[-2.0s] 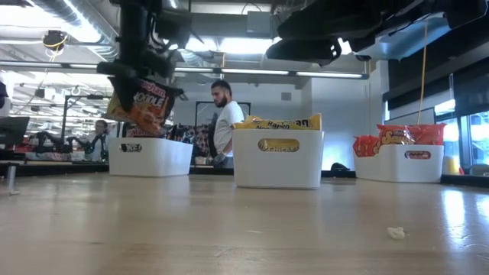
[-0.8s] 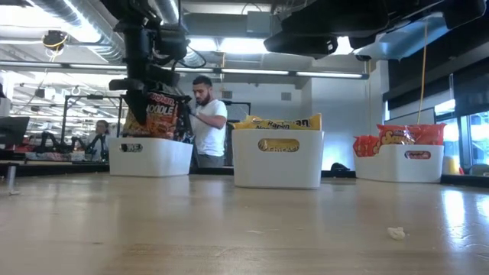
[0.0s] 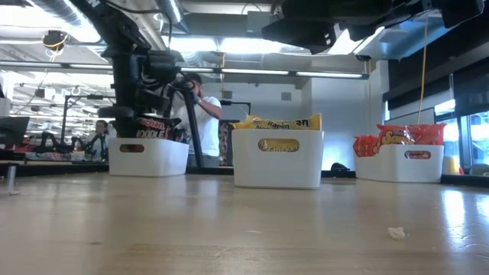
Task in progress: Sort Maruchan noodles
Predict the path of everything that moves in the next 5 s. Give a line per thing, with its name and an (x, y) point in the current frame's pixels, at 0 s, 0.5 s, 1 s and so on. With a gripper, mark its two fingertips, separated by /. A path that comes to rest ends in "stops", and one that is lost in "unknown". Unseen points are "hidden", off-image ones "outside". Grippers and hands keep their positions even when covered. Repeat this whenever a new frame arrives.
black Maruchan noodle packet: (148, 141) (148, 141) (147, 141) (146, 141) (144, 141) (142, 142) (137, 146) stops
robot's left gripper: (135, 147)/(130, 150) (137, 147)/(132, 150) (134, 145)/(131, 149) (134, 140)/(128, 146) (143, 107)/(141, 112) (138, 113)/(137, 117) (122, 123)/(121, 129) (153, 85)/(155, 84) (173, 7)/outside (186, 38)/(174, 24) (167, 39)/(163, 33)
robot's right gripper: (281, 4)/(265, 27) (280, 3)/(265, 27) (281, 3)/(265, 27) (282, 1)/(265, 26) (282, 1)/(265, 26) (282, 1)/(265, 25) (282, 0)/(265, 26) outside/(265, 27) outside/(286, 7) (346, 24)/(343, 29) (376, 34)/(374, 37)

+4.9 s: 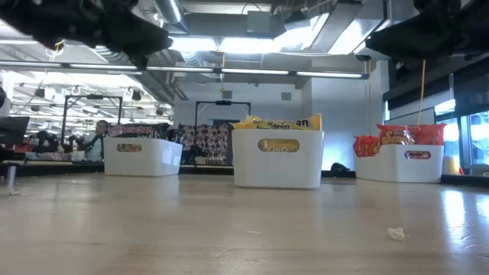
robot's left gripper: (174, 40)/(170, 33) (145, 38)/(141, 33) (134, 53)/(131, 49) (134, 69)/(132, 65) (134, 75)/(132, 72) stops
robot's right gripper: (373, 30)/(370, 34) (385, 45)/(383, 48) (383, 49)/(381, 52) (383, 54)/(381, 57) (385, 64)/(383, 66) (403, 64)/(400, 67) (399, 52)/(397, 55) (393, 57)/(391, 60) stops

